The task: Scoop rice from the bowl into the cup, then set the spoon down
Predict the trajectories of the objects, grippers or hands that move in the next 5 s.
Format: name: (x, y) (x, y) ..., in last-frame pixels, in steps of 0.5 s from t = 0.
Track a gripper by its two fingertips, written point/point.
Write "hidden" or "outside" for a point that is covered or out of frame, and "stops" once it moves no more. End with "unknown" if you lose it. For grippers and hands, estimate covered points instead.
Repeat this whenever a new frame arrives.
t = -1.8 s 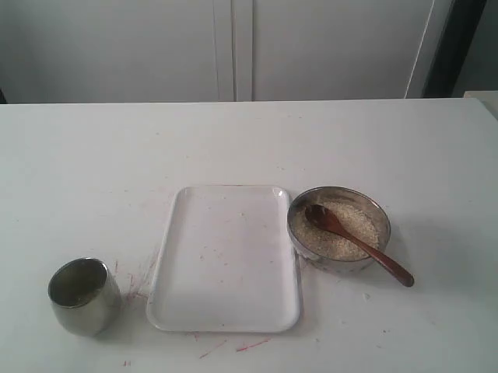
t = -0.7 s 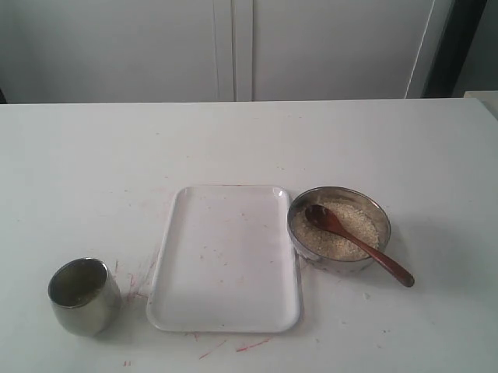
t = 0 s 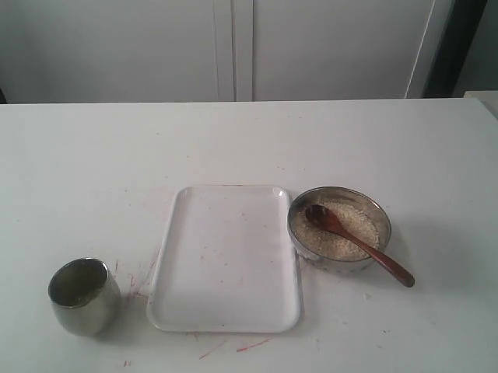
robot's right gripper: outside (422, 222)/(422, 222) (402, 251)/(412, 242) (377, 252)/(409, 228) (370, 269)/(400, 245) (375, 276)/(403, 253) (371, 282)/(399, 260) (368, 286)/(397, 265) (369, 284)/(395, 267) (370, 283)/(394, 268) (376, 279)/(388, 272)

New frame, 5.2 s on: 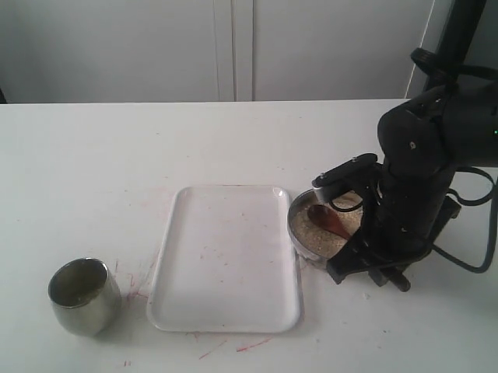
brown wooden spoon: (358, 246) (391, 223) (420, 161) (401, 206) hidden hidden hidden hidden (366, 237) (381, 237) (381, 256)
robot's right gripper: (377, 280)/(389, 273) (413, 261)/(426, 253) (472, 215)/(485, 201) (475, 209)/(479, 192) (452, 238)/(455, 222) (438, 234)/(440, 219) (432, 240)/(434, 226) (417, 257)/(420, 242) (400, 262)/(404, 248) (412, 267)/(419, 254) (410, 294)/(420, 283)

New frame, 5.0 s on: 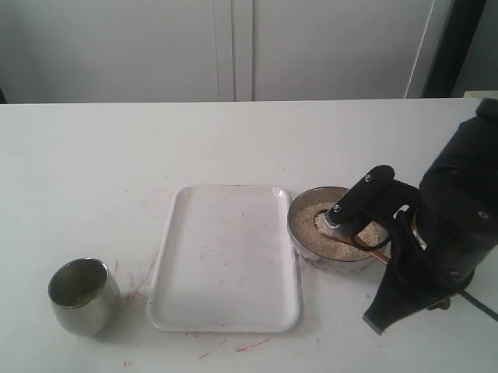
brown wooden spoon: (381, 256) (381, 259) (388, 257) (292, 233) (172, 264) (124, 294) hidden hidden hidden hidden (135, 247)
robot's right gripper: (410, 294)/(420, 283) (409, 300)/(420, 290) (423, 312)/(436, 301) (348, 256)/(361, 244) (166, 318)/(180, 300) (159, 321)/(171, 303) (170, 305)/(179, 287) (182, 276)/(186, 258) (179, 265)/(182, 247) (176, 258)/(177, 241) (181, 254)/(181, 238)

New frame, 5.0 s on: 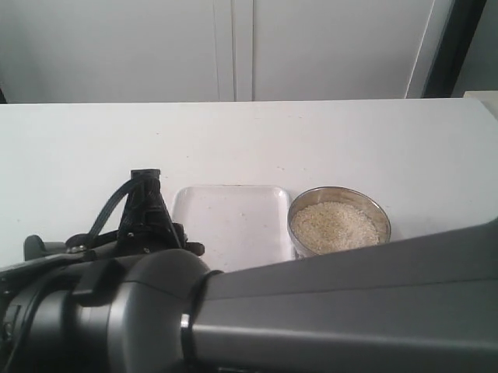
brown wooden spoon: (135, 247) (138, 259) (128, 258) (124, 252) (122, 246) (129, 248) (191, 227) (266, 199) (340, 171) (328, 204) (256, 232)
robot's right gripper: (181, 254)/(181, 238) (187, 264)/(187, 247) (182, 260)/(181, 244) (174, 257)/(173, 240) (171, 243)/(169, 227) (181, 247)/(178, 231) (204, 226)/(208, 207) (274, 192)/(288, 178) (357, 195)/(373, 185) (309, 241)/(326, 238) (224, 276)/(239, 275)

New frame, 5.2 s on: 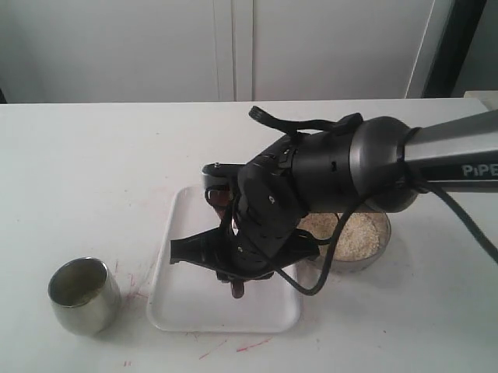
brown wooden spoon: (227, 242) (227, 240) (226, 239) (227, 242) (226, 246) (224, 250) (220, 254) stops
robot's right gripper: (225, 277)/(239, 276) (232, 270)/(245, 270) (225, 270)/(238, 270) (228, 274)/(241, 274) (228, 281)/(242, 281) (222, 278)/(239, 278) (215, 269)/(238, 269) (210, 252)/(235, 241) (214, 312)/(246, 282) (306, 305)/(335, 267) (345, 154)/(373, 124)

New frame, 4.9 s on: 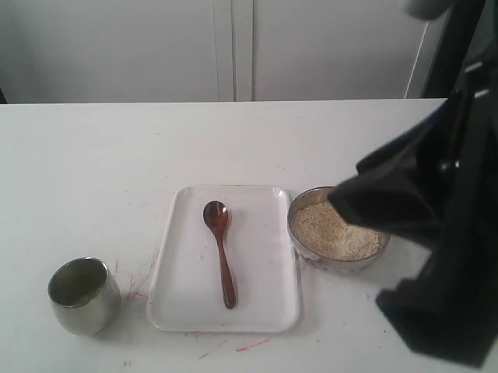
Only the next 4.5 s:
robot's right gripper: (347, 206)/(373, 175) outside (407, 48)/(434, 41) outside outside outside outside outside outside outside

